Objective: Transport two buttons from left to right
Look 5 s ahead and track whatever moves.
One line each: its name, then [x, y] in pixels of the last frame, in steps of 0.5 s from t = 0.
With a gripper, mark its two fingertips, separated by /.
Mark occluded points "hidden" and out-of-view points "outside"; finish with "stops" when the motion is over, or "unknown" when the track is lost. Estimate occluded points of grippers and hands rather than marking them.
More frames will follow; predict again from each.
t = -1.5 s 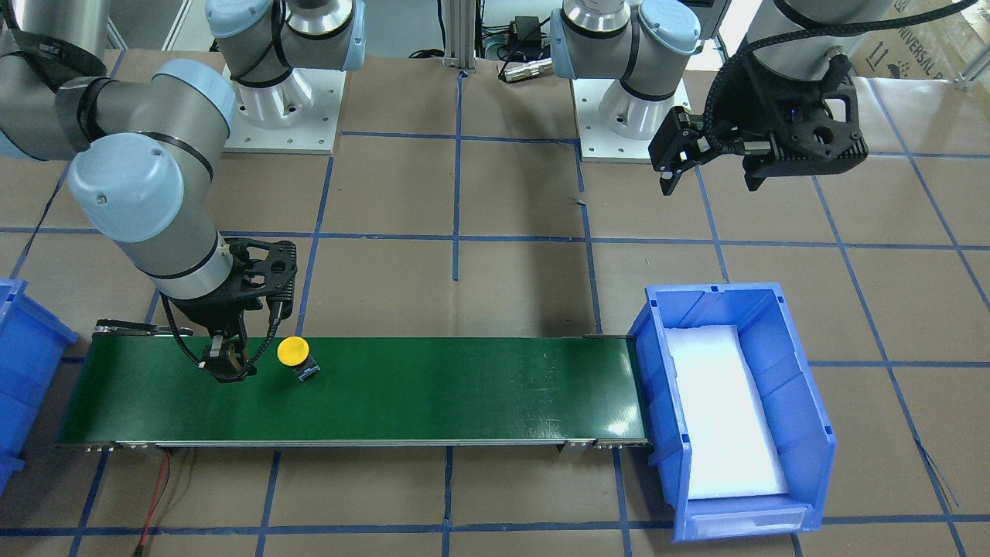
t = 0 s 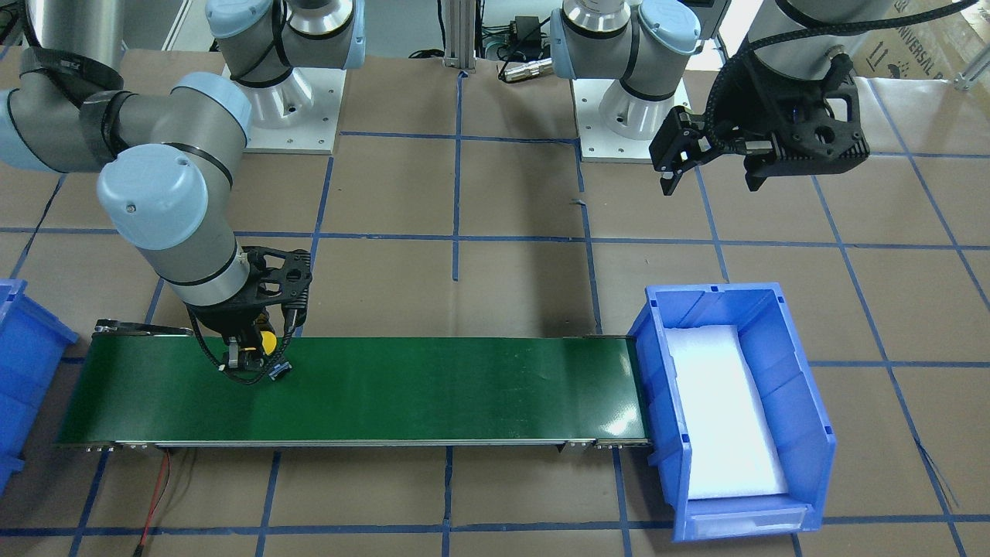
yellow push button: [272, 354] [174, 370] hidden hidden hidden hidden hidden hidden hidden hidden hidden
robot's right gripper: [269, 338]/[266, 365] [195, 353]/[184, 382] outside outside outside outside outside outside outside [118, 232]/[33, 281] [243, 240]/[155, 258]

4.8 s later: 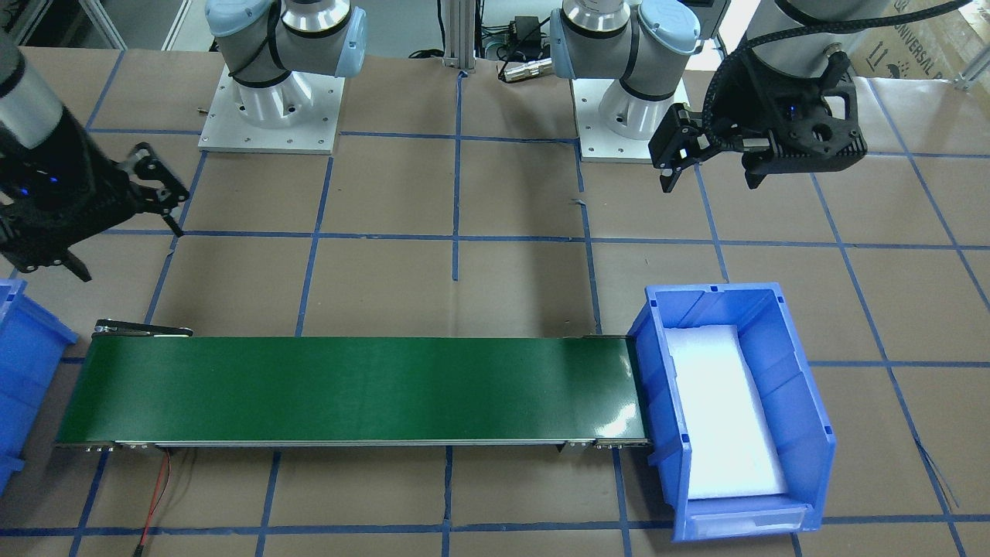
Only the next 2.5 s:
robot's right gripper: [207, 237]/[119, 268] [268, 241]/[184, 244] stops

